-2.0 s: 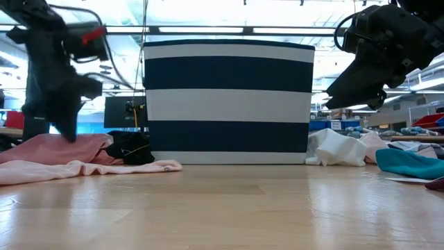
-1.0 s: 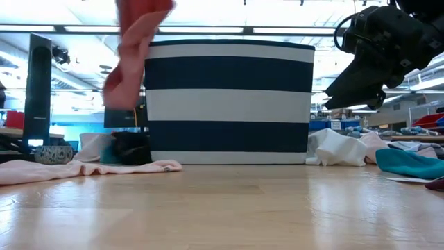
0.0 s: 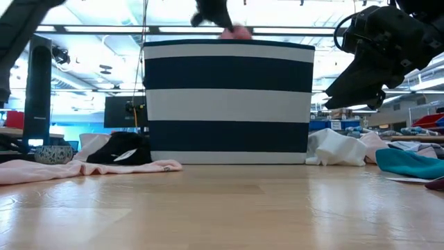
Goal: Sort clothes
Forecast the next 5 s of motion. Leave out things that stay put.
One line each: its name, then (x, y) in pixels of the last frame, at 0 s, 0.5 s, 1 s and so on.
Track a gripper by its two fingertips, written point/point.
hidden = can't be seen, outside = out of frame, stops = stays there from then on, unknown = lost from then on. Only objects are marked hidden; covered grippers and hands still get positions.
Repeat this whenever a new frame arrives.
black garment: (123, 149) (123, 149) (123, 149) (123, 149) (123, 149) (123, 149) (123, 149) (123, 150) (125, 146) (125, 113) (157, 75)
robot's left gripper: (232, 31)/(232, 31) (239, 115)/(243, 113) (244, 99)/(250, 96) (230, 36)/(234, 32) (165, 34)/(170, 30) (122, 80)/(128, 79) (117, 123)/(125, 121) (107, 142)/(115, 141) (118, 141)/(118, 141) (132, 70)/(132, 70) (161, 2)/(161, 2)

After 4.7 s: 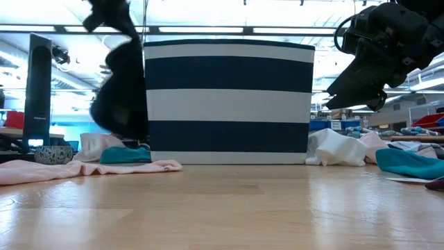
black garment: (123, 94) (179, 62) (234, 31) (241, 66) hidden hidden hidden hidden hidden hidden hidden
robot's left gripper: (140, 40)/(140, 40) outside outside (243, 34)/(244, 33) (246, 77)/(250, 74) (227, 49)/(231, 46) (186, 27)/(189, 25) (138, 55)/(143, 53) (106, 101)/(113, 100) (100, 122)/(107, 122) (97, 136)/(104, 136)

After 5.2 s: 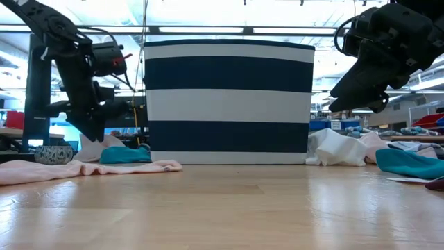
pale lilac garment: (100, 148) (103, 140) (112, 118) (128, 73) (154, 38) (223, 29) (228, 50) stops
teal sock: (411, 164) (411, 164) (411, 164) (411, 164) (411, 164) (411, 164) (411, 164) (411, 164) (411, 164) (412, 163) (402, 130)
robot's left gripper: (96, 139)/(102, 140) (101, 139)/(101, 139) (119, 87)/(119, 87) (142, 25)/(142, 25) outside outside (221, 30)/(221, 30) (222, 75)/(225, 75) (216, 47)/(219, 45) (203, 2)/outside (153, 11)/(153, 3)
robot's right gripper: (332, 95)/(330, 109) (332, 96)/(330, 109) (332, 95)/(330, 109) (332, 95)/(330, 109) (331, 96)/(330, 109) (345, 118)/(345, 129) (378, 144)/(383, 150) (396, 133)/(404, 138) (407, 150)/(416, 152) (410, 163)/(415, 161) (397, 124)/(397, 124)

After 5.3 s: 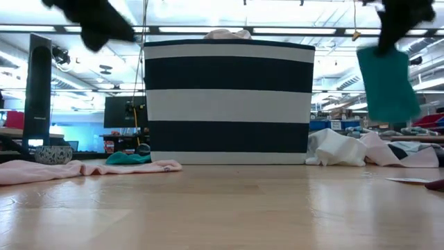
teal sock: (387, 85) (310, 17) hidden hidden hidden hidden hidden hidden hidden hidden hidden
white garment: (335, 149) (335, 149) (335, 149) (335, 149) (335, 149) (335, 149) (335, 149) (339, 139) (346, 84) (317, 34) (264, 29)
robot's left gripper: (137, 40)/(135, 32) (132, 90)/(131, 83) (131, 91)/(130, 83) (130, 88)/(128, 80) (131, 85)/(129, 77) stops
robot's right gripper: (379, 58)/(379, 58) outside (273, 6)/(275, 7) (264, 28)/(272, 33) (325, 6)/(334, 13) (349, 76)/(360, 79) (339, 132)/(351, 135) (350, 137)/(351, 137) (338, 33)/(338, 33) outside outside

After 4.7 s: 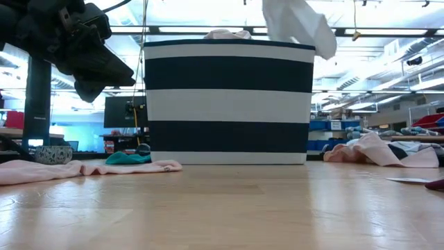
white garment: (297, 22) (253, 31) hidden hidden hidden hidden hidden hidden hidden hidden hidden
robot's right gripper: outside outside (258, 72)/(259, 72) (247, 106)/(254, 106) (253, 68)/(260, 70) (308, 14)/(315, 17) (357, 71)/(367, 71) (401, 124)/(413, 122) (395, 134)/(406, 134) (399, 146)/(407, 146) (400, 155)/(400, 155)

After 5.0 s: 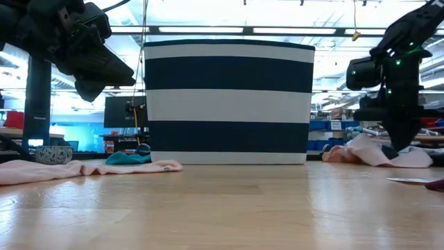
light pink garment: (386, 153) (377, 153) (377, 153) (366, 150) (355, 143) (345, 131) (340, 126) (340, 125) (339, 125) (339, 130) (348, 158)
gray and black socks: (409, 151) (398, 149) (398, 149) (385, 140) (370, 122) (357, 94) (349, 82) (348, 82) (347, 81) (345, 93) (345, 150)
robot's right gripper: (400, 155)/(400, 155) (379, 144)/(383, 144) (378, 143)/(386, 144) (382, 159)/(384, 159) (360, 103)/(360, 103) (346, 75)/(347, 76) (343, 75)/(344, 75) (339, 73)/(342, 74) (340, 73)/(340, 74) (335, 70)/(337, 71) (336, 76)/(337, 76)

